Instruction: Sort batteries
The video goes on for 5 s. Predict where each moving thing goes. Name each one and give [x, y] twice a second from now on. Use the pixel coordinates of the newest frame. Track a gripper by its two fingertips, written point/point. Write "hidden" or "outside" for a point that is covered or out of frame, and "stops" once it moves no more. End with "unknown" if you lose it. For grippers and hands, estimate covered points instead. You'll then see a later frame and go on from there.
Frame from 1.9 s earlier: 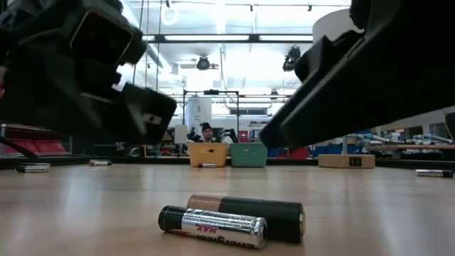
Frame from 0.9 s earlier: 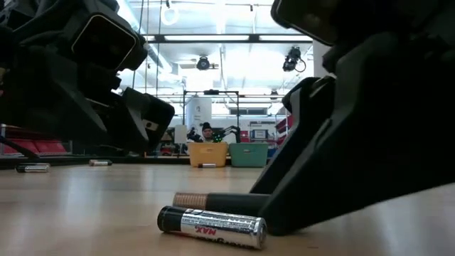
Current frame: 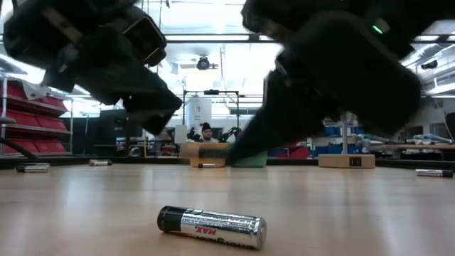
copper and black battery: [215, 151] [230, 104] [248, 122] hidden hidden hidden hidden hidden hidden hidden hidden
silver Energizer battery: [101, 163] [101, 163] [101, 163] [101, 163] [101, 163] [102, 163] [106, 163] [111, 163] [119, 164] [130, 164] [142, 165]
robot's left gripper: [181, 106]/[163, 87] [176, 97]/[178, 91] [156, 117]/[161, 114] [125, 134]/[136, 133] [107, 150]/[121, 151] [107, 143]/[117, 147] [91, 151]/[99, 157] [94, 160]/[102, 164] [96, 161]/[103, 165] [113, 150]/[120, 153] [98, 159]/[107, 162]
robot's right gripper: [236, 154]/[236, 153] [243, 98]/[244, 97] [252, 128]/[253, 127] [250, 133]/[256, 133] [242, 114]/[247, 115] [243, 113]/[246, 115] [245, 114]/[247, 116] [247, 116]/[249, 118] [249, 118]/[251, 120] stops

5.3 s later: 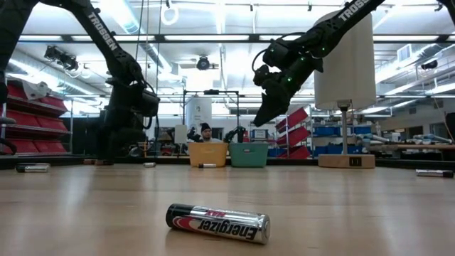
silver Energizer battery: [149, 165] [165, 165] [180, 166] [191, 166] [197, 166] stops
copper and black battery: [104, 163] [109, 163] [130, 149] [190, 133] [232, 124] hidden hidden hidden hidden hidden hidden
robot's left gripper: [100, 160]/[108, 163] [107, 165]/[111, 166] [127, 152]/[129, 153] [212, 112]/[214, 110] [241, 128]/[243, 127] [233, 130]/[242, 126] [160, 132]/[168, 133] [107, 148]/[118, 152] [100, 147]/[113, 152] [98, 150]/[111, 156] [94, 152]/[107, 159]
robot's right gripper: [254, 123]/[256, 125] [257, 124]/[258, 126] [267, 126]/[268, 129] [276, 118]/[278, 119] [282, 100]/[285, 101] [287, 109]/[290, 110] [289, 120]/[291, 121] [292, 128]/[294, 128] [290, 126]/[291, 127] [289, 126]/[291, 126] [293, 133]/[294, 134]

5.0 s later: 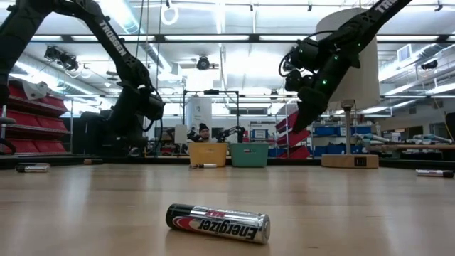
copper and black battery: [93, 161] [93, 161] [93, 161] [93, 161] [94, 161] [97, 162] [104, 163] [111, 164] [113, 164] [125, 158] [176, 131]
robot's left gripper: [94, 152]/[107, 159] [92, 156]/[106, 163] [93, 151]/[105, 158] [100, 147]/[101, 148] [90, 151]/[90, 152] [94, 163]/[94, 163] [106, 150]/[107, 150] [118, 154]/[119, 154] [103, 167]/[111, 169] [109, 171]/[111, 171] [183, 122]/[185, 122]
robot's right gripper: [293, 133]/[294, 134] [294, 137]/[295, 137] [293, 137]/[294, 137] [291, 135]/[291, 135] [292, 136]/[293, 136] [292, 136]/[293, 136] [292, 136]/[293, 136] [294, 137]/[295, 138] [296, 141]/[297, 141] [294, 139]/[295, 139] [294, 145]/[295, 145]

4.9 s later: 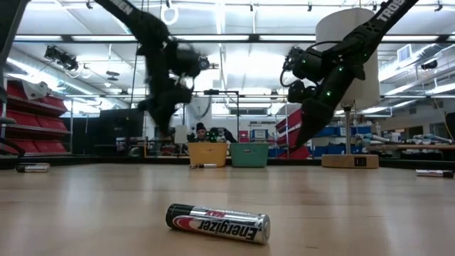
copper and black battery: [164, 134] [225, 120] hidden hidden hidden hidden hidden hidden hidden hidden hidden
robot's left gripper: [163, 136]/[165, 136] [225, 120]/[227, 119] [245, 133]/[247, 132] [249, 134]/[253, 131] [238, 138]/[243, 137] [229, 104]/[234, 102] [194, 105]/[199, 103] [100, 139]/[104, 137] [44, 151]/[42, 154] [38, 153]/[36, 157] [43, 170]/[39, 173]
robot's right gripper: [296, 146]/[296, 146] [292, 144]/[293, 144] [292, 144]/[293, 144] [292, 143]/[293, 144] [292, 143]/[293, 144] [291, 143]/[293, 143] [283, 137]/[285, 139] [277, 134]/[280, 137] [274, 132]/[277, 135] stops

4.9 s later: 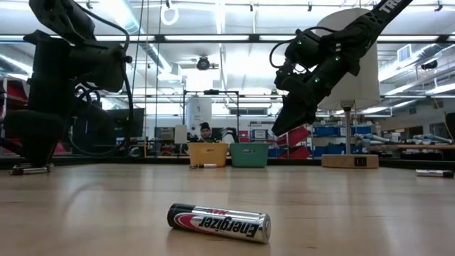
silver Energizer battery: [29, 171] [42, 171] [58, 172] [76, 173] [95, 174] [117, 175] [140, 177] [167, 178] [198, 180] [228, 182] [266, 184]
copper and black battery: [36, 167] [38, 167] [135, 130] [209, 112] [247, 122] hidden hidden hidden hidden hidden hidden
robot's left gripper: [42, 168]/[38, 172] [47, 172]/[46, 173] [149, 139]/[150, 139] [210, 104]/[212, 103] [246, 120]/[248, 118] [237, 126]/[243, 123] [176, 112]/[179, 109] [17, 109]/outside outside outside outside
robot's right gripper: [273, 131]/[276, 134] [273, 131]/[276, 134] [270, 129]/[273, 131] [267, 126]/[271, 128] [272, 131]/[276, 132] [272, 131]/[276, 132] [274, 136]/[278, 136] [270, 132]/[272, 134] [265, 126]/[267, 129] stops

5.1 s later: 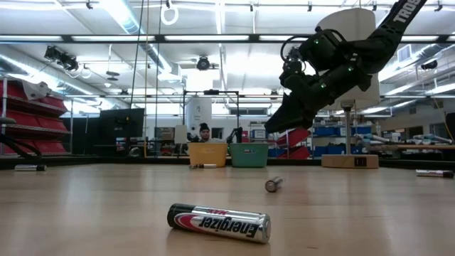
silver Energizer battery: [274, 184] [321, 186] hidden hidden hidden hidden hidden hidden hidden hidden hidden
silver Energizer battery: hidden hidden hidden [80, 177] [112, 175] [158, 174] [196, 173] [225, 171] [251, 171] [273, 170] [289, 169]
copper and black battery: hidden hidden hidden hidden hidden [10, 166] [156, 129] [226, 100] [242, 119] hidden hidden
robot's left gripper: outside outside outside outside outside outside [163, 129]/[165, 129] [229, 97]/[230, 96] [244, 114]/[246, 113] [251, 126]/[256, 123] [251, 100]/[254, 94]
robot's right gripper: [265, 127]/[268, 130] [265, 127]/[267, 130] [265, 127]/[267, 130] [266, 128]/[268, 131] [276, 141]/[278, 144] [282, 147]/[283, 149] [316, 168]/[317, 167] [312, 159]/[313, 157] [311, 158]/[313, 156] [335, 150]/[338, 148] [356, 158]/[358, 155]

